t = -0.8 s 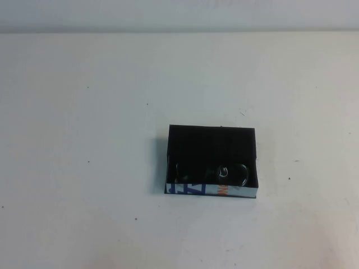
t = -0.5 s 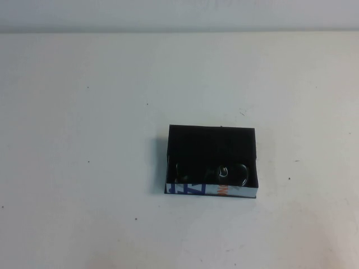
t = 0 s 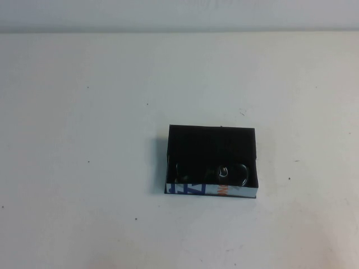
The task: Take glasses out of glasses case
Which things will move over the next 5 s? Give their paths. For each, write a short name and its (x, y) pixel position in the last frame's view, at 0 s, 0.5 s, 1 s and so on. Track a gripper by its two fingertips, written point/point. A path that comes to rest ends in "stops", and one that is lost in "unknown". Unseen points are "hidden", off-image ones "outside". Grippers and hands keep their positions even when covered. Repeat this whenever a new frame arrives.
black-framed glasses: (212, 175) (212, 175) (212, 175) (212, 175) (213, 180) (214, 182) (214, 182) (214, 176) (215, 177) (216, 183) (216, 182)
black glasses case with printed edge: (212, 161) (212, 161) (212, 161) (212, 161) (213, 166) (214, 168) (214, 168) (214, 167) (215, 168) stops
robot's right gripper: outside outside outside (321, 146)/(321, 146) (273, 142)/(273, 142) (242, 143)/(243, 137) (214, 174)/(215, 158) (209, 177)/(211, 161) (209, 177)/(211, 161) (211, 181)/(212, 165) (216, 186)/(219, 170)

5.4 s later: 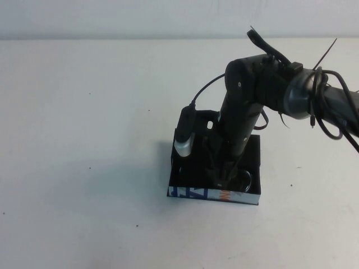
black-framed glasses: (215, 179) (244, 143) (292, 154) (336, 207) (332, 213) stops
black glasses case with printed edge: (215, 167) (218, 163) stops
robot's right gripper: (212, 182)/(215, 169) (223, 164)/(223, 162) (299, 147)/(301, 147) (345, 214)/(347, 214) (342, 183)/outside outside outside outside stops

